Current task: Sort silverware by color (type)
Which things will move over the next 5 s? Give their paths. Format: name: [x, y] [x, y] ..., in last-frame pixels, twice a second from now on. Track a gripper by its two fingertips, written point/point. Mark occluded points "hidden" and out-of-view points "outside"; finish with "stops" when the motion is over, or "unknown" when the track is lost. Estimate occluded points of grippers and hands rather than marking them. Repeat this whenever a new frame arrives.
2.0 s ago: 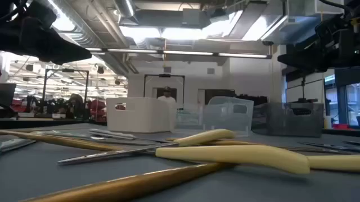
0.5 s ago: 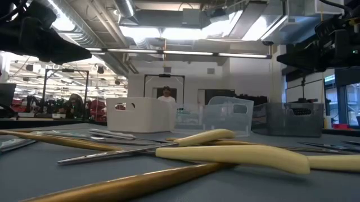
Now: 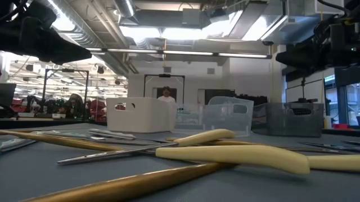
robot's left gripper: [91, 55]/[89, 53] [91, 55]/[89, 53] [91, 55]/[89, 53] [91, 55]/[89, 53] [91, 55]/[89, 53] [89, 51]/[86, 48] [90, 46]/[86, 42] stops
robot's right gripper: [277, 58]/[276, 61] [286, 21]/[278, 38] outside/[281, 14] outside/[263, 14] outside/[266, 10] [296, 15]/[299, 34] [359, 64]/outside outside outside outside outside

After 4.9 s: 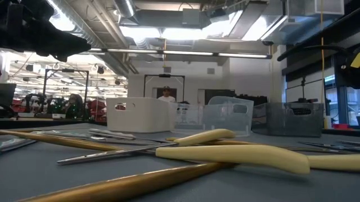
cream-handled table knife: [353, 143] [349, 144] [345, 138] [344, 104] [333, 61] [324, 51] [313, 61] [298, 76] [294, 92] [294, 101] [292, 105]
robot's right gripper: outside outside outside outside outside [331, 46]/[335, 48] [313, 60]/[316, 62] [297, 76]/[300, 78] [296, 92]/[299, 93] [295, 102]/[298, 103] [292, 105]/[294, 106]

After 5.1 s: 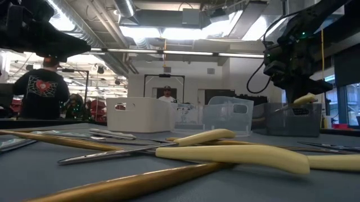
cream-handled table knife: [292, 105] [290, 109] [289, 112] stops
robot's right gripper: [292, 105]/[294, 106] [290, 105]/[295, 107] [285, 104]/[294, 108] [287, 103]/[296, 107] [287, 82]/[296, 86] [290, 60]/[298, 65] [271, 38]/[277, 47] [295, 29]/[302, 40] [350, 36]/[359, 48] outside outside

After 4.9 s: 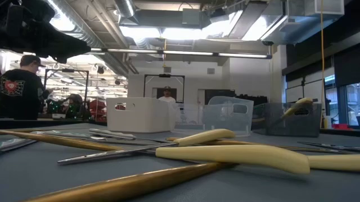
cream-handled table knife: hidden hidden hidden hidden hidden hidden hidden hidden [322, 53] [308, 59] [294, 73]
robot's right gripper: outside outside outside outside outside outside outside outside [350, 39]/[354, 41] [318, 52]/[322, 54] [302, 69]/[305, 71]

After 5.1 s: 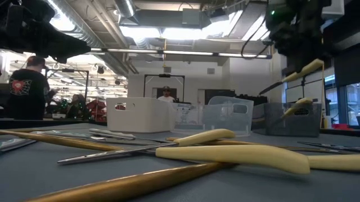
cream-handled table knife: [292, 77] [292, 96] [290, 104] [290, 105] [286, 111] [290, 113] stops
robot's left gripper: [90, 48]/[86, 45] [90, 48]/[86, 45] [90, 49]/[86, 45] [90, 49]/[86, 45] [90, 49]/[86, 45] [90, 46]/[87, 40] [92, 36]/[89, 30] [97, 41]/[94, 34] [40, 77]/[34, 68] [5, 117]/outside [3, 130]/outside
robot's right gripper: [300, 74]/[303, 75] [298, 94]/[300, 94] [294, 101]/[297, 101] [293, 101]/[296, 102] [288, 101]/[297, 103] [287, 101]/[298, 103] [287, 93]/[297, 96] [284, 76]/[294, 80] [275, 56]/[282, 61] [264, 42]/[270, 48] [258, 40]/[262, 47]

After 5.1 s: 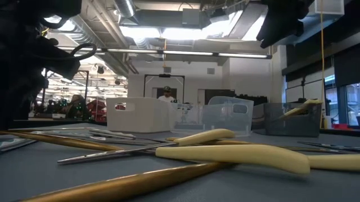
gold knife: [17, 132] [16, 131] [16, 131] [15, 125] [14, 112] [12, 99] [60, 62] [92, 68] [119, 79] [123, 86] [125, 93]
robot's left gripper: [2, 130]/outside outside [8, 125]/outside [0, 137]/outside outside [22, 102]/[21, 101] [82, 68]/[82, 67] [109, 74]/[110, 73] [128, 84]/[129, 83] [132, 93]/[132, 92] [132, 99]/[133, 98]

